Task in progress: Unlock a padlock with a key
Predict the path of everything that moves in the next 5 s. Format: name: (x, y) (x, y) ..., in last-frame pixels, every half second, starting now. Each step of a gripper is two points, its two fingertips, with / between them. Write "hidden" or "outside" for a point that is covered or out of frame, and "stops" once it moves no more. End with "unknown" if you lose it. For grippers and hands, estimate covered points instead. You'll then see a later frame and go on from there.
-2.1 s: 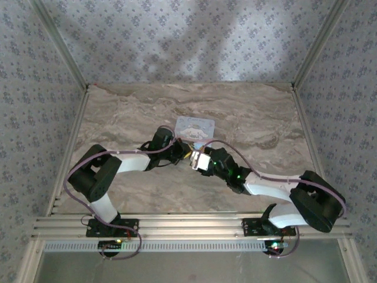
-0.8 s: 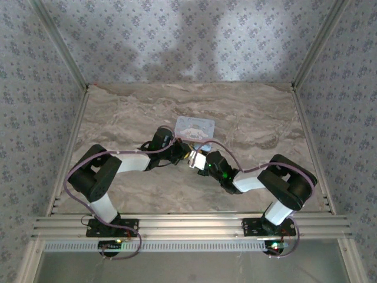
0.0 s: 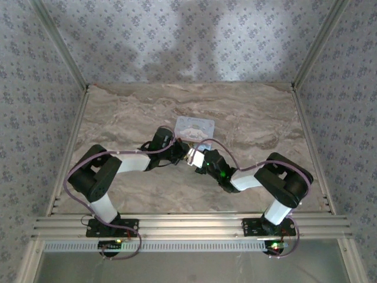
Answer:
small teal padlock: (191, 148) (191, 148) (191, 147) (192, 147) (194, 146) (198, 147) (200, 146) (200, 146) (200, 147) (198, 151) (196, 153)
small silver key: hidden hidden hidden hidden (197, 151) (200, 151) (202, 151) (202, 151) (201, 152) (198, 156) (196, 159)
robot's left gripper: (191, 147)/(191, 147) (191, 147)/(191, 147) (191, 146)/(191, 146) (189, 148)/(192, 144) (180, 144)/(185, 136) (170, 145)/(177, 136) (166, 134)/(175, 124) (170, 126)/(181, 118) (170, 130)/(181, 122) (167, 133)/(178, 126) (163, 140)/(174, 133)
robot's right gripper: (194, 152)/(194, 151) (194, 151)/(194, 151) (193, 150)/(194, 150) (194, 150)/(194, 149) (196, 150)/(196, 150) (199, 150)/(200, 150) (201, 151)/(201, 151) (201, 151)/(201, 151) (201, 151)/(202, 151) (204, 153)/(207, 154) (200, 143)/(204, 143)

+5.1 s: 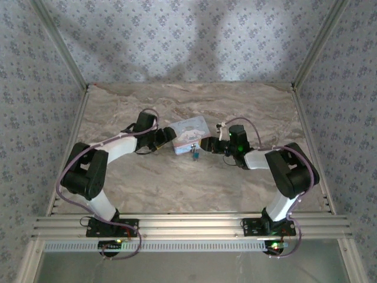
small teal padlock: (196, 154) (196, 154) (196, 154) (195, 154) (194, 154) (193, 154) (193, 154) (195, 153) (197, 151) (199, 149) (202, 147)
small silver key: (196, 159) (196, 159) (196, 159) (195, 159) (194, 159) (192, 159) (191, 159) (193, 157) (194, 155) (196, 153) (199, 151)
robot's right gripper: (198, 141)/(203, 141) (198, 146)/(203, 146) (192, 149)/(198, 148) (191, 149)/(196, 148) (192, 148)/(195, 148) (193, 149)/(194, 148) (194, 148)/(194, 148) (197, 147)/(197, 147) (198, 146)/(198, 146) (201, 143)/(201, 143) (205, 142)/(206, 142)

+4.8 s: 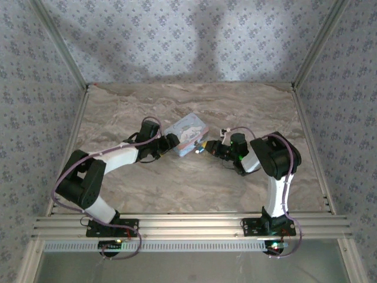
small teal padlock: (200, 149) (205, 145) (210, 150) (214, 165) (215, 178) (215, 181) stops
small silver key: (197, 152) (203, 150) (208, 154) (212, 170) (214, 183) (215, 187) stops
robot's left gripper: (166, 148)/(176, 139) (160, 147)/(173, 138) (144, 142)/(159, 132) (134, 138)/(151, 129) (132, 140)/(149, 132) (133, 141)/(150, 132) (133, 141)/(150, 132) (121, 132)/(139, 124) (95, 128)/(117, 119) (95, 138)/(116, 131) (97, 138)/(118, 132)
robot's right gripper: (203, 143)/(203, 143) (208, 140)/(209, 140) (213, 143)/(213, 143) (214, 159)/(215, 159) (215, 172)/(215, 172) (213, 176)/(213, 176) (210, 174)/(213, 173) (220, 150)/(228, 149) (243, 133)/(260, 134) (253, 134)/(274, 137) (252, 133)/(272, 134)

